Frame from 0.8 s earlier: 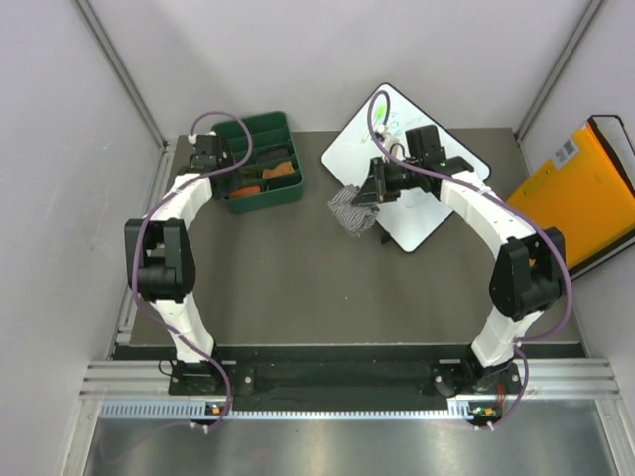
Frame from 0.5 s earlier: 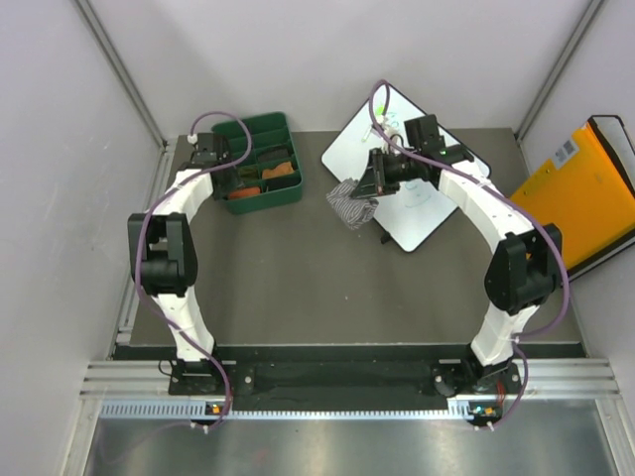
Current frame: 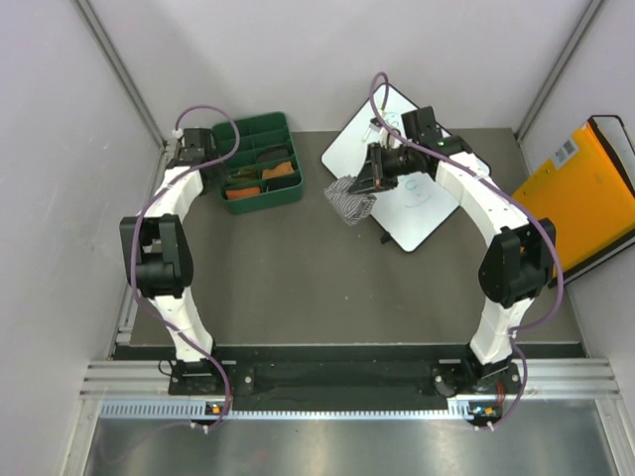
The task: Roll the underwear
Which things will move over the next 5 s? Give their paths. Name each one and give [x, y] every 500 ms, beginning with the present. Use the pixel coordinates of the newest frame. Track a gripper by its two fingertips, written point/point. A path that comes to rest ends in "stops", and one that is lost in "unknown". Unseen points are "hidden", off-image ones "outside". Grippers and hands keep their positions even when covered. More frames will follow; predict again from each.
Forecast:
striped grey underwear: [350, 200] [351, 201] [351, 200] [335, 200] [315, 203] [309, 214] [310, 227] [310, 234] stops
green divided organizer tray: [258, 163] [259, 163] [262, 174] [278, 204] [296, 234] [315, 245] [324, 250] stops
robot's left gripper: [211, 189]/[225, 183] [221, 193]/[222, 193] [226, 203]/[226, 203] [230, 233]/[230, 233] [245, 255]/[245, 255] [259, 258]/[259, 258] [266, 263]/[266, 263] [267, 262]/[267, 262] [267, 262]/[267, 262] [266, 261]/[270, 261] [243, 240]/[274, 236]
robot's right gripper: [350, 194]/[350, 194] [351, 195]/[352, 195] [351, 192]/[352, 193] [350, 194]/[350, 194] [313, 197]/[314, 196] [305, 213]/[306, 213] [306, 221]/[306, 220] [309, 231]/[309, 231] [305, 242]/[306, 242] [298, 244]/[309, 231] [329, 211]/[352, 194]

